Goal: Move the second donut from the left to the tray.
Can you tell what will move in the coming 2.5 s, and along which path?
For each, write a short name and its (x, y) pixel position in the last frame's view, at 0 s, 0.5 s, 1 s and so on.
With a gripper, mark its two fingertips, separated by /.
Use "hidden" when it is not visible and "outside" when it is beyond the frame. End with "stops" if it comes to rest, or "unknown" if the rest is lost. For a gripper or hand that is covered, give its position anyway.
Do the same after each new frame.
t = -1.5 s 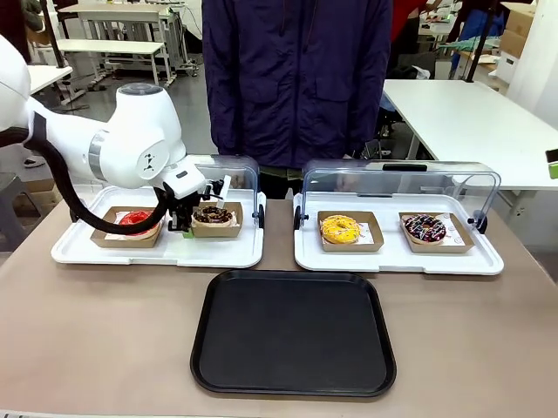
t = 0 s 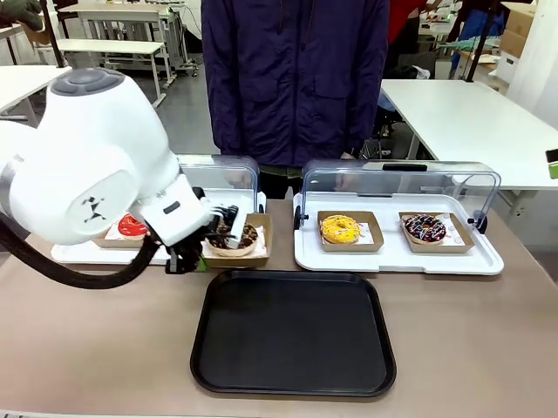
chocolate sprinkle donut in paper box: (235, 240) (251, 266) (267, 291) (280, 311) stops
robot's left gripper: (202, 265)/(202, 265) (235, 303)/(235, 302) (251, 327)/(251, 326) (250, 346)/(253, 335) (250, 350)/(261, 311) (236, 324)/(250, 282)

